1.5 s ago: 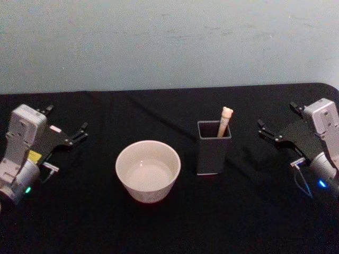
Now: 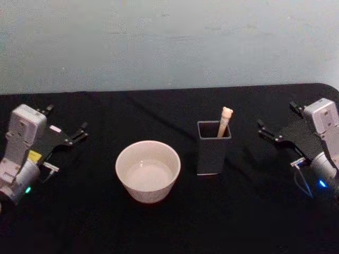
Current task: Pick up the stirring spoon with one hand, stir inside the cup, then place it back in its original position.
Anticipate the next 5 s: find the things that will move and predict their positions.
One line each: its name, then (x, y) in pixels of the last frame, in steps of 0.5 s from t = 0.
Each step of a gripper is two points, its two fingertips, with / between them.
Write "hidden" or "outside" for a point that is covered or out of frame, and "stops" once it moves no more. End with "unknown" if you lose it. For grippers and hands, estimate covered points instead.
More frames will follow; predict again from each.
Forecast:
robot's right gripper: (262, 123)/(292, 106) (262, 130)/(292, 112) (246, 139)/(273, 117) (223, 125)/(250, 105) (217, 120)/(242, 104) (215, 120)/(239, 104) (214, 121)/(238, 106) (214, 121)/(238, 106) (218, 118)/(233, 108) (224, 116)/(229, 112) (224, 116)/(229, 112)

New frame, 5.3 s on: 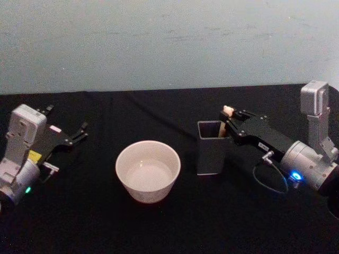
metal spoon with cream handle: (220, 138) (226, 123) (229, 101) (222, 86) (194, 94) (171, 120) (161, 143) (149, 160) (138, 159) (140, 147) (161, 141)
robot's right gripper: (224, 114)/(229, 111) (231, 98)/(237, 95) (240, 73)/(246, 71) (237, 55)/(243, 52) (204, 64)/(209, 61) (175, 92)/(180, 88) (161, 122)/(165, 116) (146, 137)/(150, 130) (134, 137)/(138, 131) (136, 125)/(140, 119) (158, 118)/(163, 113)

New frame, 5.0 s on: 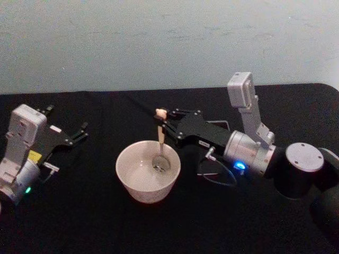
metal spoon with cream handle: (161, 141) (156, 162) (141, 164) (140, 146) (152, 151) (154, 159) (143, 161) (145, 149) (160, 141) (152, 145) (144, 148)
robot's right gripper: (158, 118)/(163, 113) (154, 139)/(158, 133) (136, 142)/(140, 136) (135, 124)/(139, 119) (152, 120)/(156, 115) (152, 138)/(156, 132) (136, 142)/(140, 136) (139, 121)/(144, 116) (157, 117)/(162, 112) (155, 135)/(159, 129) (136, 142)/(140, 137)

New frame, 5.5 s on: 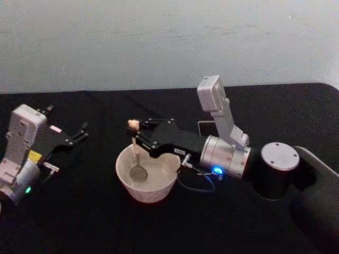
metal spoon with cream handle: (137, 152) (148, 152) (159, 152) (149, 154) (148, 143) (157, 129) (169, 113) (190, 93) (211, 88) (221, 96) (220, 113)
robot's right gripper: (130, 130)/(134, 125) (149, 116)/(153, 112) (156, 127)/(161, 122) (145, 129)/(150, 124) (146, 117)/(150, 112) (153, 108)/(159, 103) (171, 86)/(176, 82) (196, 62)/(202, 60) (222, 57)/(228, 55) (231, 66)/(237, 64) (225, 86)/(231, 84)

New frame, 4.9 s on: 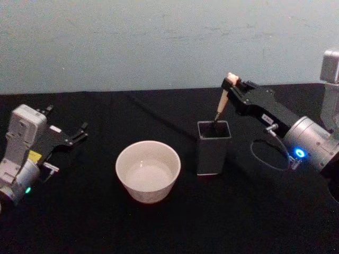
metal spoon with cream handle: (220, 110) (216, 124) (216, 131) (217, 134) (217, 134) (218, 134) (219, 136) stops
robot's right gripper: (228, 82)/(233, 80) (221, 99)/(226, 96) (220, 109)/(225, 107) (221, 110)/(226, 108) (221, 109)/(226, 107) (218, 110)/(228, 106) (212, 112)/(233, 104) (211, 112)/(235, 103) (231, 73)/(264, 62) (255, 97)/(289, 90) (254, 118)/(286, 111)

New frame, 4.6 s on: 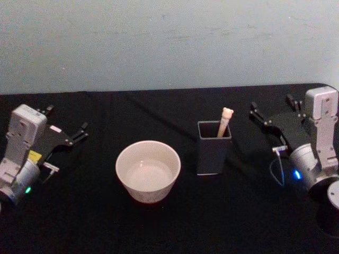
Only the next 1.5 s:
robot's right gripper: (255, 105)/(288, 98) (254, 118)/(286, 111) stops

